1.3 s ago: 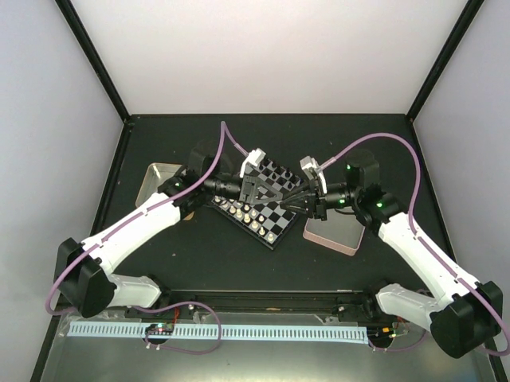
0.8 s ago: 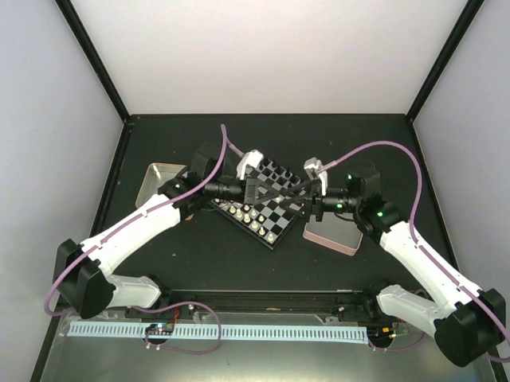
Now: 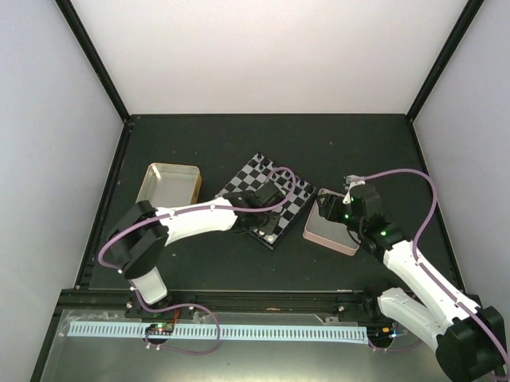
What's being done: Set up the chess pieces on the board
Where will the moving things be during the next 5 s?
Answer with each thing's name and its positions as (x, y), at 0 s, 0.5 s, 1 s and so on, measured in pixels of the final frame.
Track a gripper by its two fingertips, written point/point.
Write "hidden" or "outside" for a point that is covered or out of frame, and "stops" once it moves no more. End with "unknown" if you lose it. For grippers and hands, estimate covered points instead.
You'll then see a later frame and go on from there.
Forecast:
left gripper: (278, 218)/(273, 225) (277, 222)/(272, 228) (276, 221)/(271, 228) (277, 217)/(272, 224) (268, 192)/(263, 206) (251, 184)/(246, 199) stops
right gripper: (319, 210)/(318, 197) (319, 211)/(318, 198) (318, 211)/(317, 198) (323, 209)/(324, 196) (331, 202)/(333, 195) (325, 202)/(329, 196) (323, 203)/(327, 197) (321, 204)/(325, 198) (321, 207)/(325, 201) (321, 214)/(324, 208) (320, 215)/(323, 210)

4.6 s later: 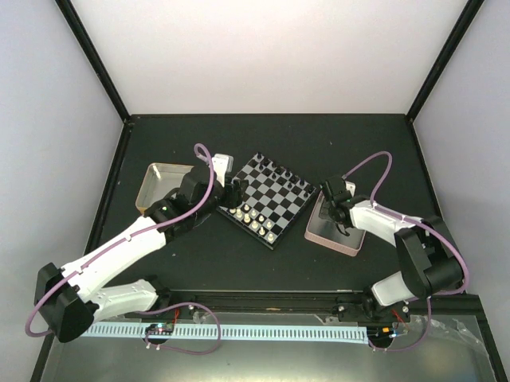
left gripper: (248, 182)/(243, 197) (251, 185)/(246, 199) (253, 189)/(248, 202) (243, 182)/(239, 198) (224, 176)/(221, 197) (218, 178)/(216, 199) (219, 179)/(216, 200) (221, 182)/(218, 202) (223, 184)/(220, 204) (219, 186)/(218, 206) (177, 188)/(194, 202)
right gripper: (321, 216)/(324, 209) (320, 215)/(323, 210) (321, 216)/(323, 212) (303, 213)/(305, 209) (270, 227)/(273, 223) (269, 233)/(272, 229) (269, 232)/(272, 228) (273, 229)/(276, 223) (278, 226)/(280, 219) (290, 223)/(292, 214) (342, 221)/(346, 203)

